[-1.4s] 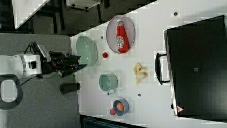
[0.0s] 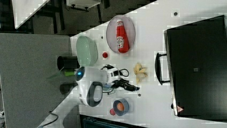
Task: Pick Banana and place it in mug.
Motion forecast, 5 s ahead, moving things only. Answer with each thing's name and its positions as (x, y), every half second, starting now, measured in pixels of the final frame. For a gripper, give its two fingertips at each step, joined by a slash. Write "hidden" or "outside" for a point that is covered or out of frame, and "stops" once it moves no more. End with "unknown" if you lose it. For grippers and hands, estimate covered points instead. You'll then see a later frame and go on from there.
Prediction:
peeled yellow banana: (140, 72) (140, 71) (139, 69) (130, 69) (110, 69) (90, 69) (85, 74) (91, 79) (96, 79) (101, 80) (106, 80)
black robot gripper: (135, 84)/(139, 89) (137, 80)/(141, 84) (140, 76)/(142, 79) (133, 75)/(135, 76) (114, 76)/(116, 77) (95, 77)/(96, 79) (88, 81)/(90, 82) (92, 86)/(94, 87) (92, 81)/(96, 85) (93, 77)/(99, 83) (92, 72)/(101, 81)

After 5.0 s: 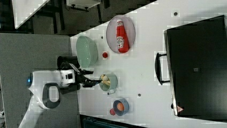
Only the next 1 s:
black robot gripper: (93, 72)/(101, 81) (82, 71)/(90, 85) (76, 70)/(83, 87)

